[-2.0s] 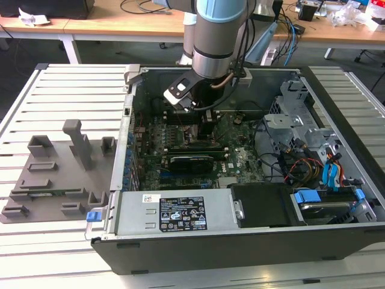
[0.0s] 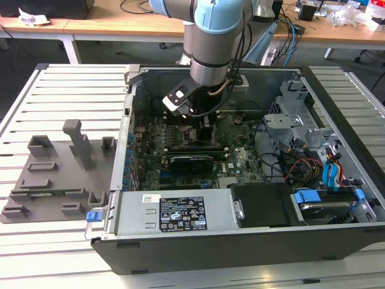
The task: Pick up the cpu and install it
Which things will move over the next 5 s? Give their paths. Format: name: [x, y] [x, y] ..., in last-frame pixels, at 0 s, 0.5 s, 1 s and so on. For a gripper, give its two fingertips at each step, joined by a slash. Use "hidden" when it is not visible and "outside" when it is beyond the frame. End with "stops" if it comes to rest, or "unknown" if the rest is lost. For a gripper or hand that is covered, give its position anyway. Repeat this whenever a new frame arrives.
gripper: [199, 149]/[197, 135] [199, 149]/[196, 134] [199, 149]/[196, 134] [199, 148]/[197, 135] [199, 147]/[197, 134] [199, 147]/[196, 135] [199, 148]/[196, 135] [199, 148]/[196, 136] [199, 149]/[196, 134] [200, 146]/[196, 131] [199, 140]/[197, 130]

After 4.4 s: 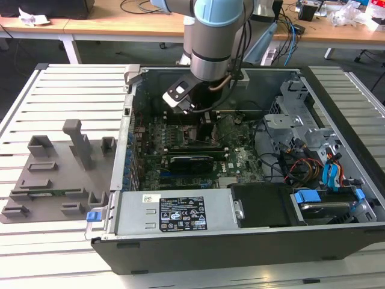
gripper: [199, 147]/[196, 132] [199, 142]/[197, 129] [198, 135]/[198, 131] [198, 131]/[198, 131] [198, 130]/[198, 129] [199, 126]/[199, 126] [199, 119]/[199, 119] [200, 112]/[200, 112] stops

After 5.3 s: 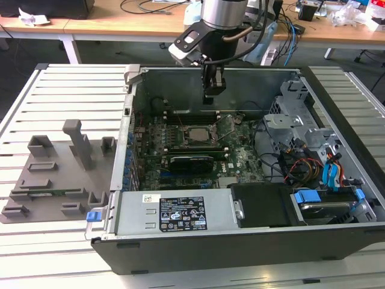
gripper: [205, 112]/[205, 112] [212, 112]/[212, 111] [218, 112]/[218, 111] [224, 112]/[224, 111] [242, 112]/[241, 112] [242, 117]/[242, 117] [242, 118]/[242, 118] [241, 122]/[241, 122] [240, 126]/[240, 126] stops

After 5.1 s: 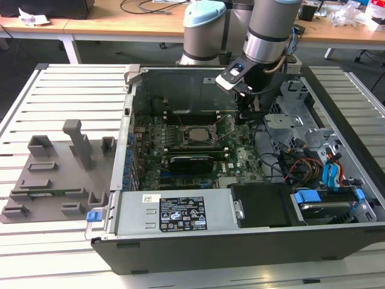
metal CPU socket retention frame: [224, 128] [221, 127] [219, 126] [217, 126] [215, 126] [212, 126] [207, 130] [202, 133] stops
gripper: [239, 129]/[239, 129] [236, 129]/[235, 129] [232, 129]/[232, 129] [228, 129]/[228, 129] [225, 129]/[225, 129] [222, 129]/[222, 129] [220, 130]/[220, 129] [217, 130]/[217, 129] [215, 130]/[215, 130] [212, 131]/[211, 131] [207, 133]/[207, 132]

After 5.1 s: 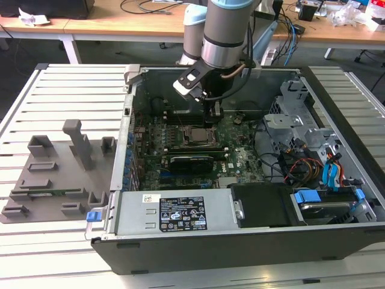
gripper: [207, 133]/[207, 133] [203, 134]/[203, 134] [202, 135]/[202, 135] [200, 136]/[200, 136] [192, 139]/[192, 138] [190, 140]/[190, 140] [190, 141]/[190, 140] [196, 140]/[196, 140] [199, 139]/[199, 139] [200, 137]/[200, 137] [200, 135]/[200, 135]

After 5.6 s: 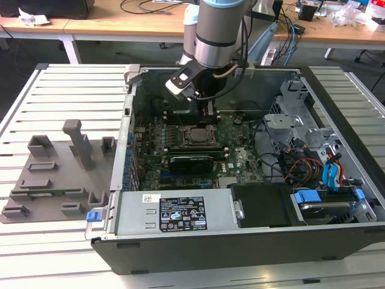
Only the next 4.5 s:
gripper: [200, 133]/[200, 133] [200, 132]/[200, 131] [200, 130]/[200, 130] [201, 128]/[201, 128] [201, 125]/[201, 125] stops

